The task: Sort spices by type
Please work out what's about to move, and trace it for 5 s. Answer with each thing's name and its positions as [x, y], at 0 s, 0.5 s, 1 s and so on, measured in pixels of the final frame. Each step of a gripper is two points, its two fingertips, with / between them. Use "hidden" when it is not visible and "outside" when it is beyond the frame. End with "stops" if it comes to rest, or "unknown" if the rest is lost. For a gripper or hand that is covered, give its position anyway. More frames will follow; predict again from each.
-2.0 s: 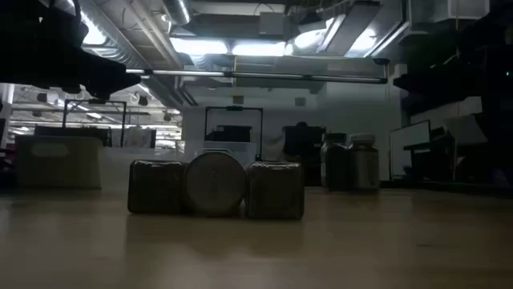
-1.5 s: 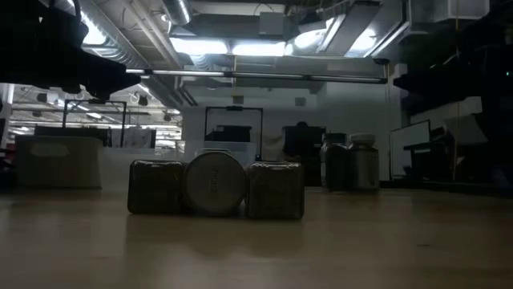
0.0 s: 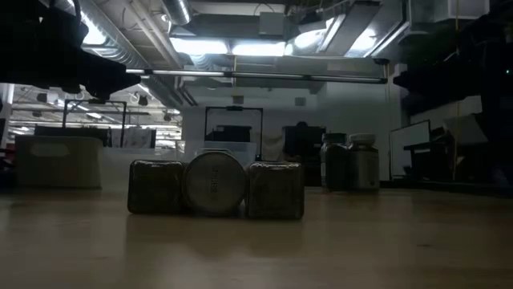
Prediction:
spice jar with white lid: [363, 163] [363, 163] [363, 163] [363, 163] [363, 163] [357, 162] [358, 163] [358, 163] [359, 163] [358, 147] [347, 108]
robot's right gripper: [399, 81]/[393, 86] [392, 78]/[392, 88] [378, 71]/[379, 80] [364, 110]/[364, 108] [363, 137]/[355, 136] [363, 145]/[356, 141] [355, 132]/[349, 131] [363, 144]/[356, 141] [360, 150]/[354, 150] [371, 145]/[364, 146] [343, 82]/[339, 87]

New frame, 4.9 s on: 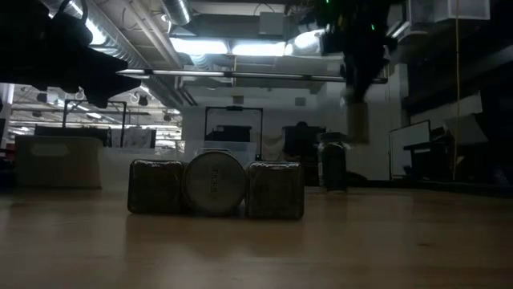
spice jar with white lid: [355, 116] [313, 75] [256, 117] [254, 134] [252, 150] [250, 160] stops
robot's right gripper: [354, 98]/[348, 102] [316, 61]/[314, 67] [260, 99]/[256, 104] [253, 127]/[247, 127] [248, 135]/[241, 134] [274, 104]/[266, 101] [314, 80]/[307, 86] [348, 114]/[339, 120] [349, 136]/[339, 136] [351, 133]/[342, 134] [332, 131]/[324, 131]

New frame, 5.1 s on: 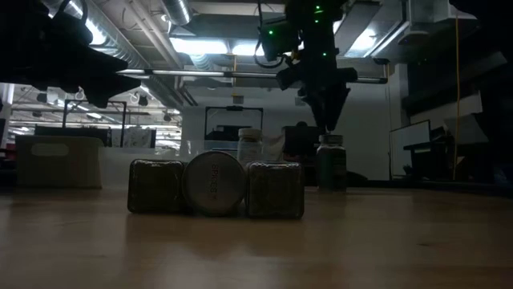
dark spice jar with black lid: [331, 163] [330, 163] [328, 163] [328, 163] [328, 163] [328, 163] [329, 163] [311, 139] [287, 109] [256, 80] [199, 69]
robot's left gripper: [138, 84]/[127, 69] [138, 84]/[127, 69] [138, 84]/[127, 69] [138, 84]/[127, 69] [138, 84]/[127, 69] [138, 84]/[127, 69] [138, 84]/[127, 69] [138, 83]/[127, 67] [141, 67]/[132, 51] [142, 75]/[140, 62] [141, 78]/[142, 67]
robot's right gripper: [332, 132]/[323, 131] [331, 142]/[322, 138] [335, 140]/[325, 137] [332, 138]/[322, 135] [331, 141]/[322, 139] [330, 141]/[322, 140] [332, 151]/[325, 151] [337, 142]/[329, 142] [315, 98]/[310, 99] [259, 66]/[259, 70] [206, 51]/[208, 55]

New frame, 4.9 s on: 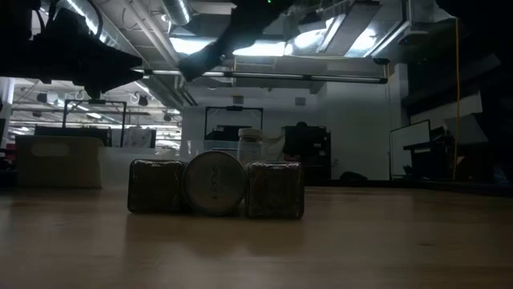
dark spice jar with black lid: [204, 59] [179, 105] [169, 114] [171, 124] [171, 126] [170, 140] [170, 155] stops
gray bin with handle slot: [59, 162] [59, 162] [59, 162] [59, 162] [59, 162] [61, 162] [62, 162] [63, 162] [66, 162] stops
robot's left gripper: [141, 77]/[142, 65] [136, 89]/[142, 82] [136, 112]/[144, 106] [133, 137]/[142, 130] [130, 144]/[141, 138] [132, 143]/[142, 136] [133, 144]/[142, 137] [144, 119]/[152, 110] [170, 69]/[171, 48] [181, 52]/[187, 25] [121, 87]/[148, 60]
robot's right gripper: [214, 50]/[216, 54] [190, 94]/[193, 96] [180, 103]/[184, 104] [180, 110]/[184, 112] [171, 112]/[176, 115] [166, 122]/[172, 124] [166, 122]/[173, 124] [187, 89]/[192, 91] [254, 57]/[254, 60] [297, 63]/[294, 69] [314, 79]/[311, 90]

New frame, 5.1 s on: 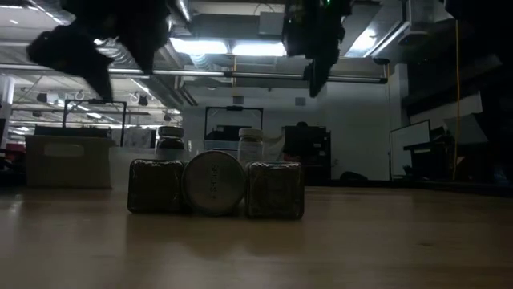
square glass jar of dark herbs: [158, 187] [158, 187] [162, 187] [110, 185] [77, 183] [94, 154] [135, 101] [153, 79] [158, 105] [156, 121] [152, 134]
square glass jar of green herbs: [274, 190] [274, 190] [278, 190] [283, 190] stops
robot's left gripper: [109, 97]/[144, 73] [142, 157]/[185, 139] [158, 162]/[199, 146] [119, 194]/[164, 185] [91, 196]/[127, 195] [107, 181]/[131, 177] [160, 96]/[178, 84] [159, 76]/[174, 71] [157, 103]/[173, 102] [153, 124]/[169, 122] [146, 135]/[161, 133]
robot's right gripper: [317, 86]/[313, 97] [321, 110]/[316, 117] [316, 111]/[311, 117] [317, 113]/[312, 118] [318, 112]/[313, 116] [319, 101]/[313, 105] [315, 65]/[311, 68] [328, 35]/[322, 48] [309, 63]/[305, 75] [295, 82]/[293, 90] [294, 75]/[290, 85]

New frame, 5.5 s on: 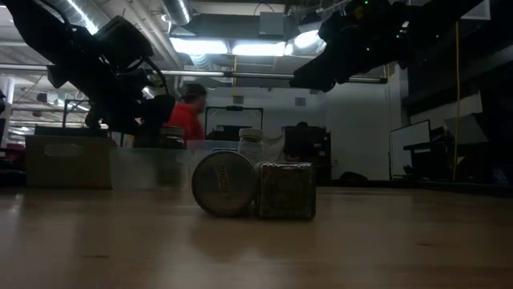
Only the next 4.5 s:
square glass jar of dark herbs: [148, 147] [157, 153] [160, 156] [160, 158] [160, 159] [160, 159] [160, 159] [160, 159] [160, 159] hidden
round metal spice tin: [224, 183] [224, 183] [224, 183] [224, 183] [224, 183] [224, 183] [224, 183] [224, 183] [224, 183] [197, 181]
robot's left gripper: [147, 134]/[162, 133] [154, 140]/[169, 139] [154, 144]/[172, 142] [155, 136]/[173, 135] [167, 104]/[182, 93] [197, 70]/[206, 40] [194, 89]/[223, 62] [186, 143]/[230, 120] [202, 178]/[244, 157] [191, 195]/[229, 179]
robot's right gripper: [294, 76]/[290, 85] [294, 78]/[291, 87] [295, 79]/[291, 88] [295, 79]/[291, 88] [295, 79]/[291, 89] [299, 87]/[295, 96] [302, 91]/[297, 100] [302, 91]/[297, 100] [302, 91]/[297, 101] [305, 96]/[300, 105]

